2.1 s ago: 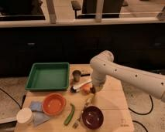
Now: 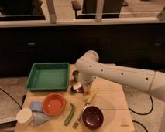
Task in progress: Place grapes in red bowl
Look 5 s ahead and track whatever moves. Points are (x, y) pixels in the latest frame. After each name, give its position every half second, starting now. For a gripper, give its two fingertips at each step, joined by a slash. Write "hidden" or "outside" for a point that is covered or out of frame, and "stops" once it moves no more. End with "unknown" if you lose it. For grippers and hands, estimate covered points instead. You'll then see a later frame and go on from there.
bunch of dark red grapes: (82, 90) (83, 93) (83, 95) (79, 95) (79, 95) (79, 95) (78, 95) (78, 95) stops
robot's right gripper: (86, 95)/(81, 87) (84, 95)/(80, 87) (84, 95)/(79, 86) (86, 97)/(78, 84) (86, 98)/(78, 83) (85, 98)/(78, 83) (85, 98)/(79, 83) (85, 99)/(79, 84) (84, 100)/(78, 85) (84, 102)/(79, 87) (83, 101)/(80, 92)

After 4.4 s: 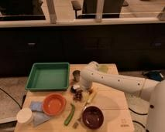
bunch of dark red grapes: (78, 96) (77, 95) (77, 94) (76, 93) (76, 92) (75, 91) (75, 90) (75, 89) (73, 89) (72, 90) (71, 90)
robot's right gripper: (84, 102)/(79, 87) (83, 101)/(79, 91) (80, 98)/(79, 96) (80, 98)/(79, 97) (80, 93)/(79, 92) (79, 90)/(78, 89) (78, 89)/(77, 88) (78, 90)/(77, 87) (78, 89)/(76, 87) (77, 89)/(75, 87) (76, 89)/(74, 87)

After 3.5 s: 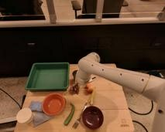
bunch of dark red grapes: (75, 89) (73, 89) (72, 90) (71, 90) (70, 90) (69, 90) (68, 90) (66, 91) (65, 91) (64, 91) (63, 91)
robot's right gripper: (78, 90)/(77, 87) (78, 89)/(76, 87) (77, 89)/(75, 87) (76, 89)/(74, 87) (75, 89)/(73, 87) (73, 89)/(72, 87) (72, 89)/(71, 87) (70, 89)/(69, 88) (68, 90)/(67, 89) (66, 90)/(66, 89) (64, 91)/(64, 90)

